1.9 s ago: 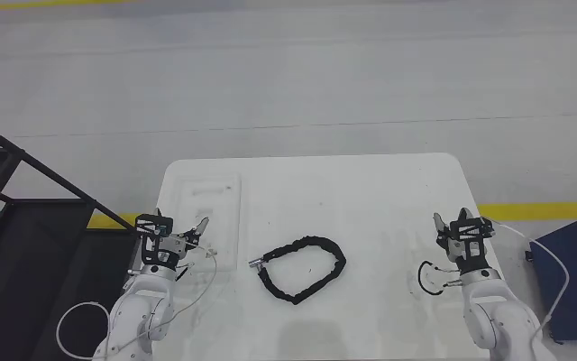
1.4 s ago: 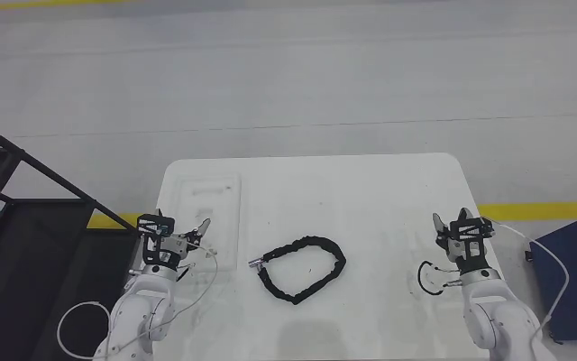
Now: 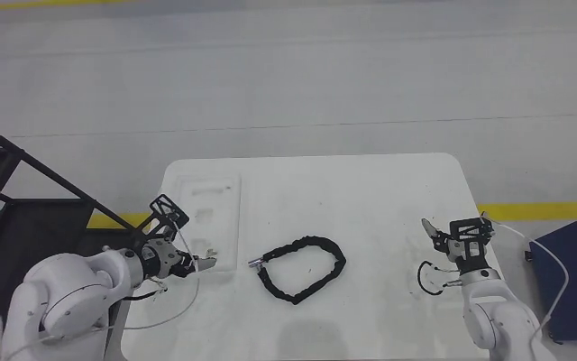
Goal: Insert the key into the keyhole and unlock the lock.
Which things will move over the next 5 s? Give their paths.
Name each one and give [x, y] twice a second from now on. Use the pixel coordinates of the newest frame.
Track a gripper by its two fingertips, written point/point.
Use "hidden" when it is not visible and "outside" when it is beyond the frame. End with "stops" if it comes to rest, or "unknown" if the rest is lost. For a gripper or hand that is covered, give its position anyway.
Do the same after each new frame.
small silver key: [215, 252] [215, 252] [215, 252] [214, 252] [208, 251] [203, 250] [191, 245] [203, 242] [217, 238] [220, 234] [207, 228]
robot's left gripper: [169, 223]/[208, 262] [176, 231]/[213, 263] [182, 235]/[215, 263] [193, 246]/[214, 264] [199, 248]/[213, 261] [203, 252]/[203, 252] [181, 244]/[181, 244] [198, 223]/[198, 223] [210, 243]/[210, 244] [196, 229]/[196, 230] [182, 225]/[182, 225]
robot's right gripper: [411, 223]/[469, 215] [411, 223]/[469, 215] [411, 223]/[469, 215] [411, 223]/[469, 215] [411, 223]/[469, 215] [411, 223]/[469, 215] [411, 223]/[469, 215] [411, 223]/[469, 215] [411, 223]/[469, 215] [411, 223]/[469, 215] [419, 212]/[480, 205]

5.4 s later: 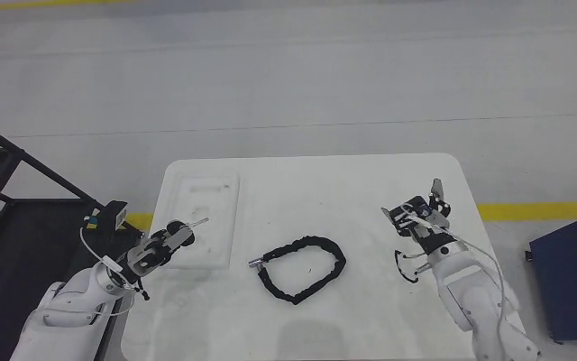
robot's right gripper: [371, 212]/[425, 182] [313, 248]/[338, 200] [312, 249]/[335, 201] [296, 277]/[295, 215] [280, 272]/[266, 217] [271, 269]/[258, 224] [263, 258]/[257, 236] [260, 261]/[256, 247] [258, 250]/[257, 249] [259, 247]/[259, 246] [283, 247]/[283, 246]

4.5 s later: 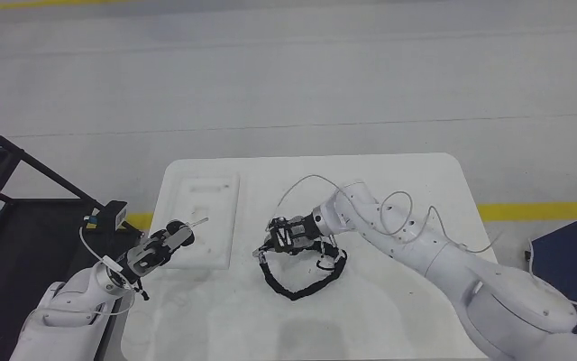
small silver key: [197, 223] [197, 223] [197, 223] [197, 223] [197, 223] [197, 223] [231, 233] [252, 237] [261, 240] [266, 238] [269, 236]
robot's left gripper: [182, 225]/[182, 225] [182, 225]/[182, 225] [182, 225]/[182, 225] [182, 225]/[182, 225] [182, 225]/[182, 225] [182, 225]/[182, 225] [218, 233]/[218, 233] [239, 238]/[239, 238] [247, 238]/[247, 239] [253, 238]/[253, 238] [255, 235]/[255, 236]
robot's right gripper: [259, 247]/[259, 246] [283, 247]/[283, 246] [291, 242]/[290, 241] [291, 242]/[290, 241] [290, 241]/[289, 240] [292, 229]/[292, 228] stops

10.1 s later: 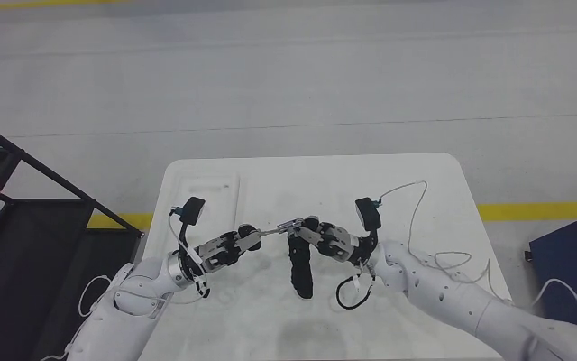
small silver key: [267, 233] [267, 233] [270, 232] [273, 233] [276, 235] [278, 236] [278, 236] [278, 235] [278, 234] [279, 238] [279, 242]
robot's left gripper: [253, 232]/[253, 232] [253, 231]/[253, 232] [257, 232]/[257, 233] [259, 236]/[259, 236] [265, 238]/[265, 239] [269, 242]/[269, 242] [269, 238]/[269, 239] [270, 235]/[270, 235] [269, 230]/[269, 231] [270, 236]/[271, 236] [271, 244]/[271, 244]

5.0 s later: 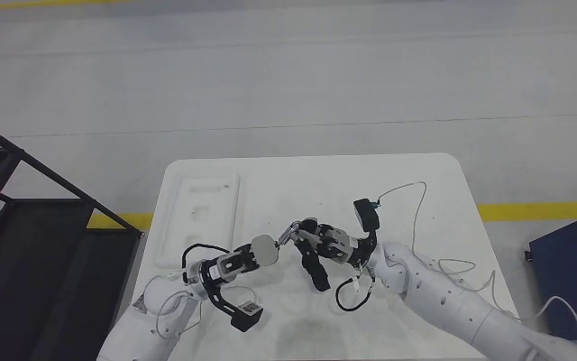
small silver key: [279, 242] [279, 239] [273, 236] [280, 211] [283, 190] [272, 184] [260, 177] [266, 172] [269, 171] stops
black chain lock: [308, 255] [306, 255] [301, 255] [307, 233] [309, 215] [298, 209] [285, 203] [288, 199] stops
robot's left gripper: [271, 244]/[271, 244] [268, 242]/[275, 241] [240, 234]/[270, 242] [195, 186]/[244, 231] [187, 188]/[226, 233] [188, 189]/[227, 234] [188, 189]/[227, 234] [218, 196]/[249, 240] [225, 199]/[255, 239] [268, 205]/[288, 235] [281, 200]/[282, 200]
robot's right gripper: [288, 228]/[288, 228] [288, 228]/[288, 228] [290, 226]/[290, 225] [307, 196]/[307, 196] [307, 183]/[306, 182] [303, 185]/[302, 185] [282, 170]/[282, 170] [285, 167]/[286, 167] stops

